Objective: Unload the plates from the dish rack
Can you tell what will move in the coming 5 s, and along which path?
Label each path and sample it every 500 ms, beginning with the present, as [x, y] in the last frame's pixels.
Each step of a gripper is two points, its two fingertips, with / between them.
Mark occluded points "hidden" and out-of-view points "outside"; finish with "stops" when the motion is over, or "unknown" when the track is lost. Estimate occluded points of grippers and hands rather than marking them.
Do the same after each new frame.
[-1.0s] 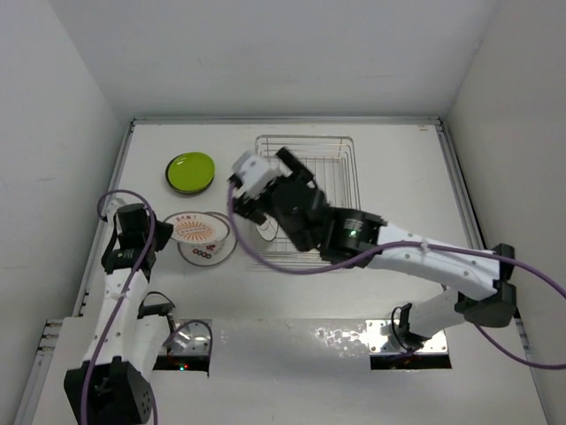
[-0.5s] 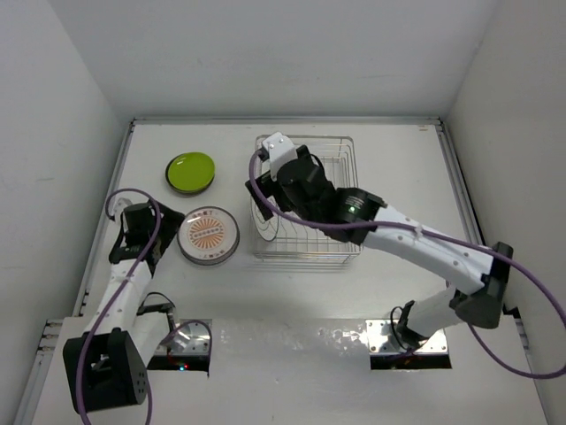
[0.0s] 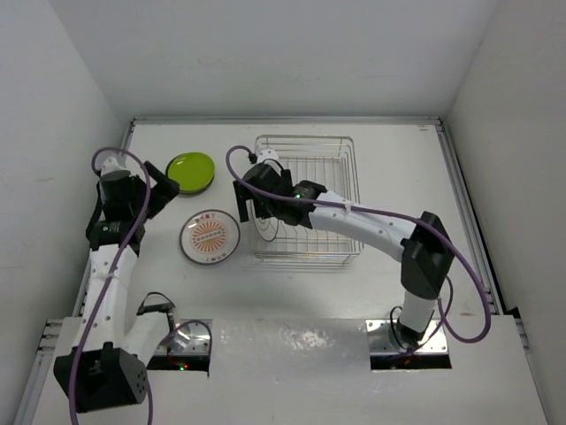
white plate with dark rim: [264, 215] [265, 215] [264, 210] [261, 203] hidden [225, 199] [205, 215] [204, 236] [210, 236] stops
robot's left gripper: [152, 205]/[176, 184] [142, 215]/[170, 195] [141, 214]/[169, 195] [146, 192]/[172, 171] [193, 184]/[204, 164] [205, 196]/[210, 186] [185, 211]/[186, 209] [175, 241]/[185, 226] [179, 252]/[199, 228] [137, 194]/[170, 176] [124, 208]/[160, 193]
robot's right gripper: [244, 209]/[275, 201] [251, 204]/[257, 204] [254, 204]/[254, 204] [246, 183]/[246, 182] [249, 216]/[249, 216] [223, 218]/[223, 217] [227, 230]/[237, 194] [258, 219]/[284, 184] [276, 213]/[305, 188] [337, 212]/[375, 199] [415, 215]/[460, 213]

